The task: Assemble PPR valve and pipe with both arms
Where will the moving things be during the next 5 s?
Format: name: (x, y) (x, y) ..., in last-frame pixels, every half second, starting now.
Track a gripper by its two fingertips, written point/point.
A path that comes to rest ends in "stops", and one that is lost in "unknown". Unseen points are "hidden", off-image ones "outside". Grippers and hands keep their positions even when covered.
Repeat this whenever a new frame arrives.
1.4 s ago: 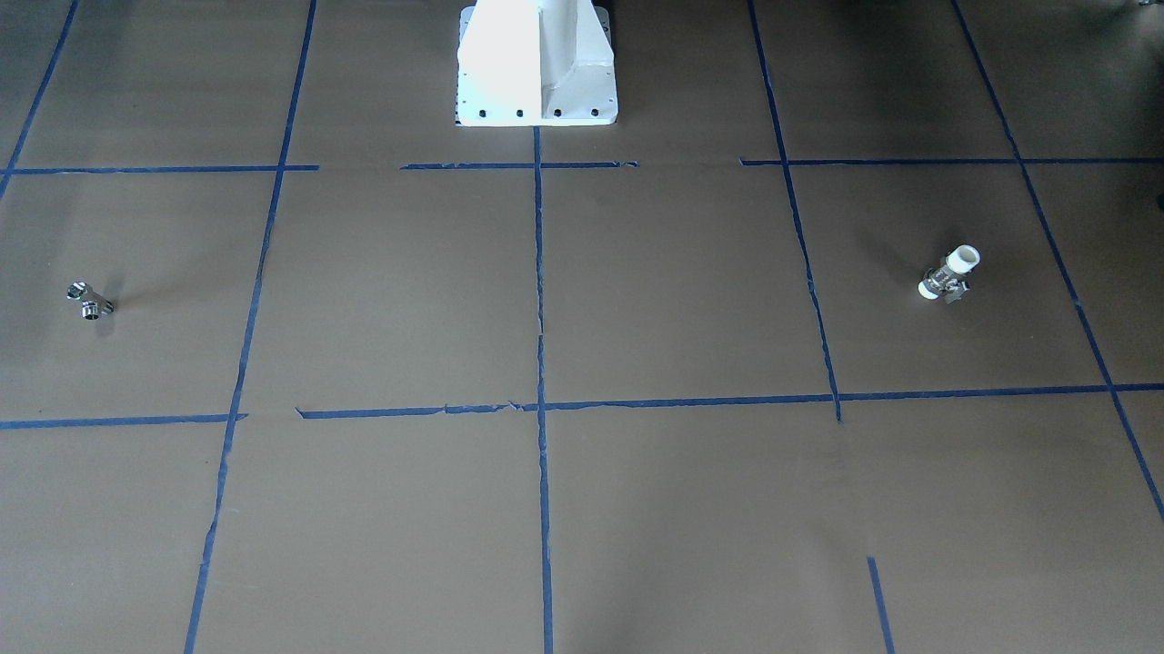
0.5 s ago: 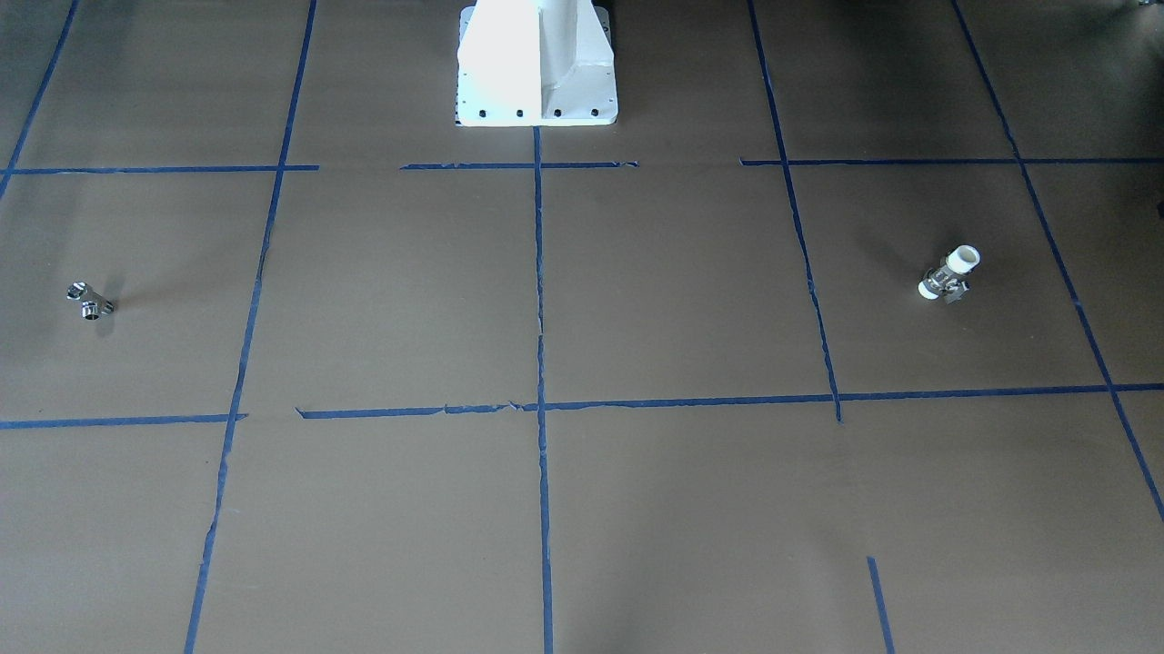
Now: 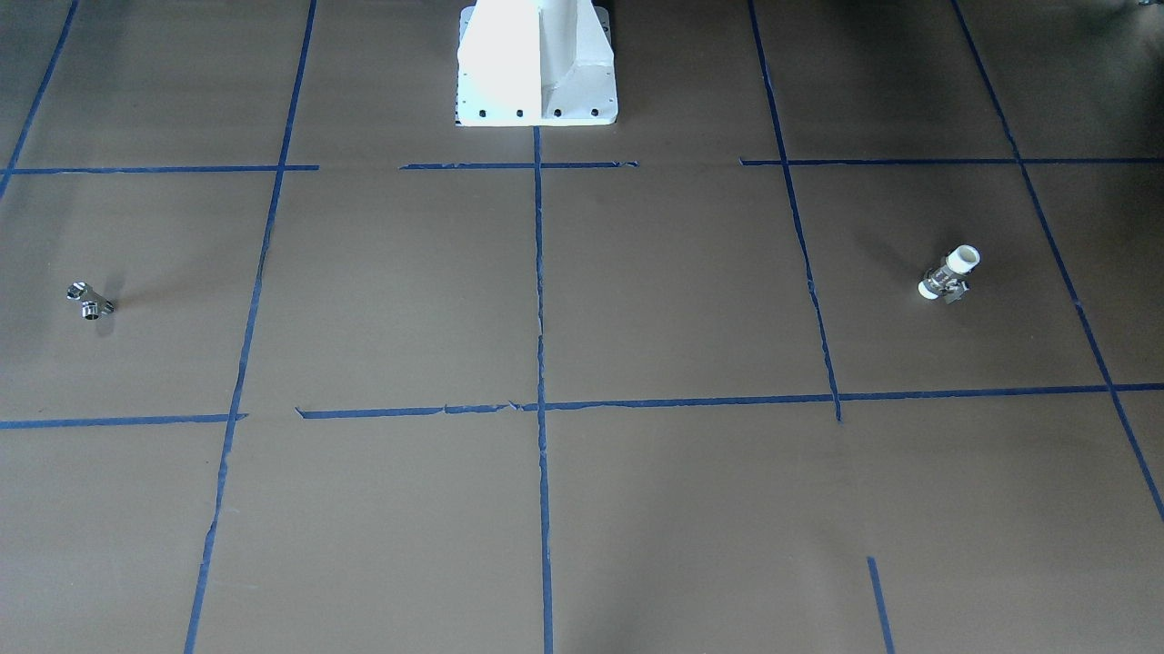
white PPR valve: (949, 274) (949, 274) (949, 274) (949, 274) (949, 274) (949, 275) (932, 277) (897, 279) (768, 281) (620, 284) (595, 293)
robot's left gripper: outside outside/(1132, 243) (1116, 267)/(1051, 263) (1037, 274)/(977, 273) (989, 273)/(930, 273) (979, 270)/(923, 270) (959, 270)/(930, 270) (918, 268)/(889, 266) (779, 274)/(745, 270) (633, 278)/(600, 275) (565, 307)/(532, 304)

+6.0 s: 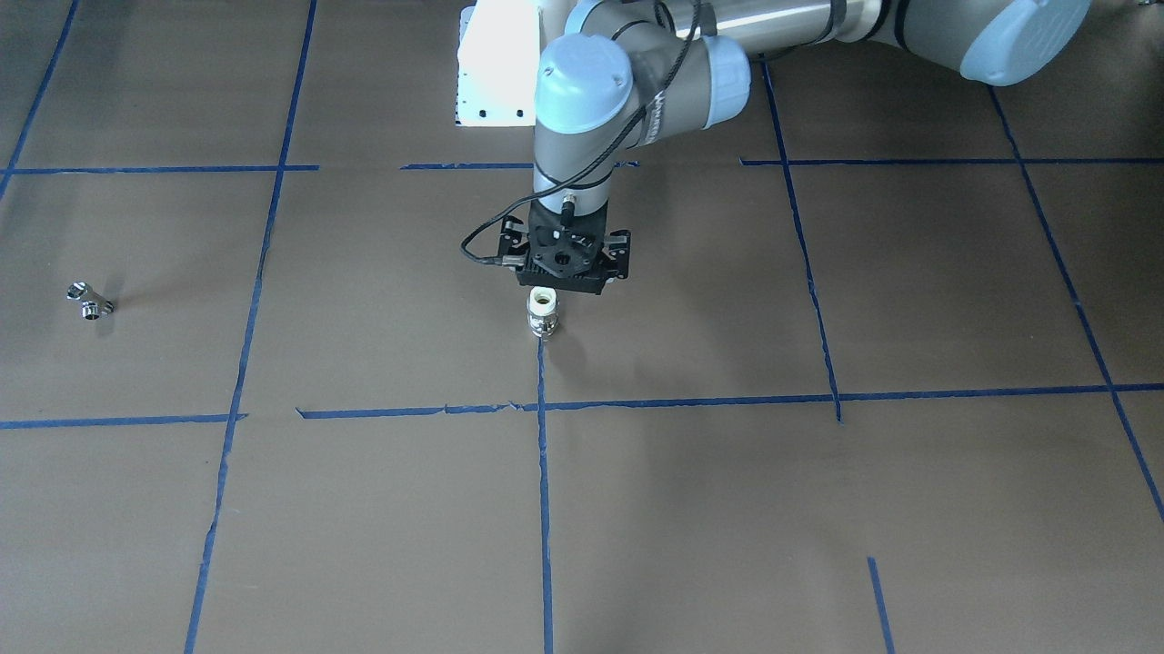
chrome pipe fitting: (89, 300) (89, 300) (89, 300) (89, 300) (89, 300) (89, 300) (89, 301) (89, 303) (84, 308) (141, 306) (220, 303)
robot's left gripper: (595, 292)/(527, 283) (774, 299)/(701, 284) (1096, 305)/(1015, 283) outside outside stops
robot's right gripper: outside outside outside outside (86, 306)/(9, 326) (110, 280)/(38, 298) (109, 282)/(66, 294) (93, 290)/(69, 297) (84, 298)/(61, 304) (77, 297)/(55, 302) (137, 308)/(113, 314)

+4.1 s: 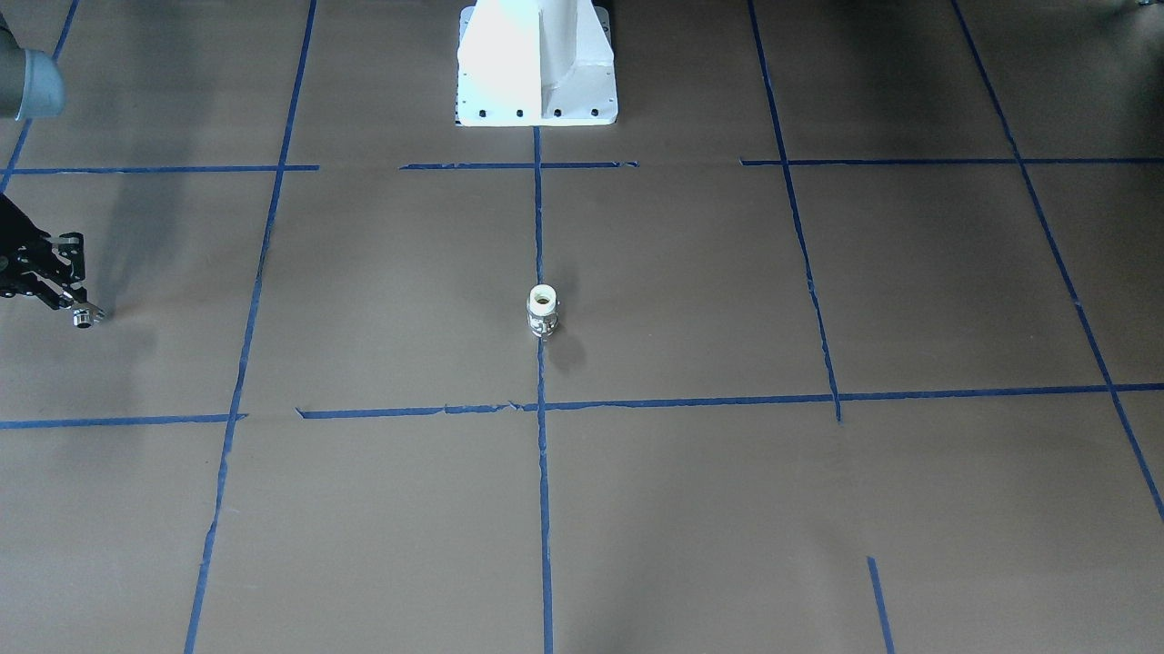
chrome pipe fitting: (82, 309) (161, 306) (239, 302) (331, 294) (460, 269) (525, 265) (535, 277) (540, 284) stops
robot's right gripper: (81, 299)/(60, 304) (81, 296)/(59, 302) (172, 310)/(148, 315) (336, 278)/(313, 282) (477, 248)/(454, 249) (546, 252)/(524, 252) (550, 267)/(528, 265) stops

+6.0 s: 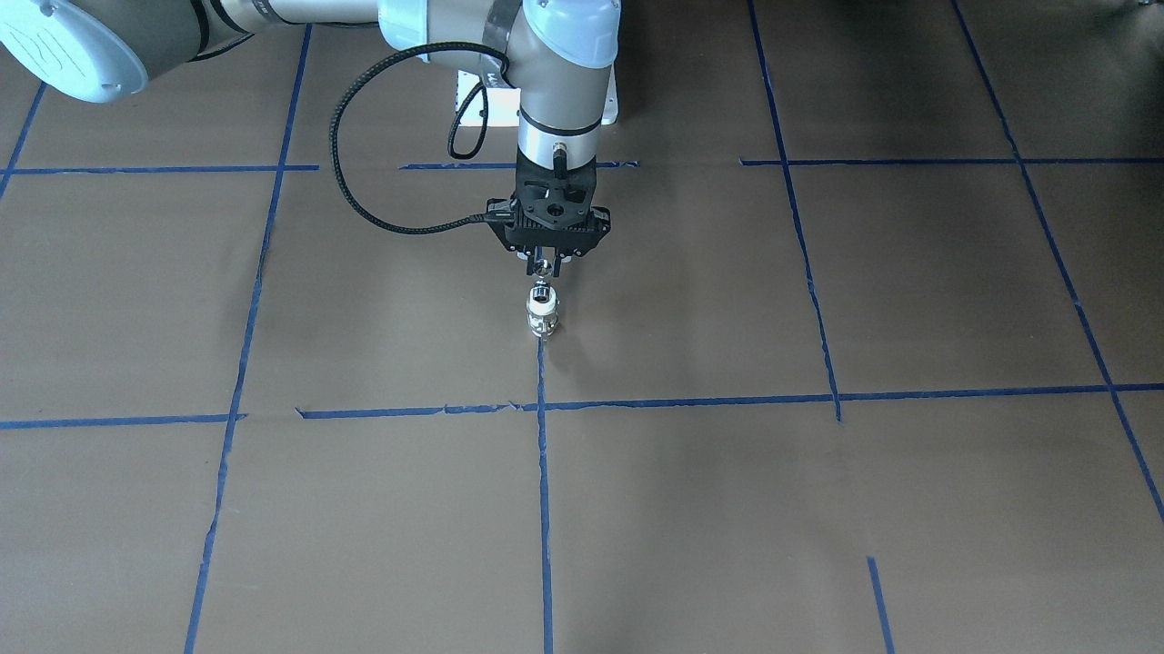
robot's right gripper: (551, 273)/(531, 271) (551, 273)/(530, 271) (547, 280)/(527, 278) (547, 280)/(527, 278) (553, 279)/(532, 277) (573, 278)/(518, 274) (548, 298)/(472, 296) (343, 371)/(255, 383) (34, 384)/outside outside outside

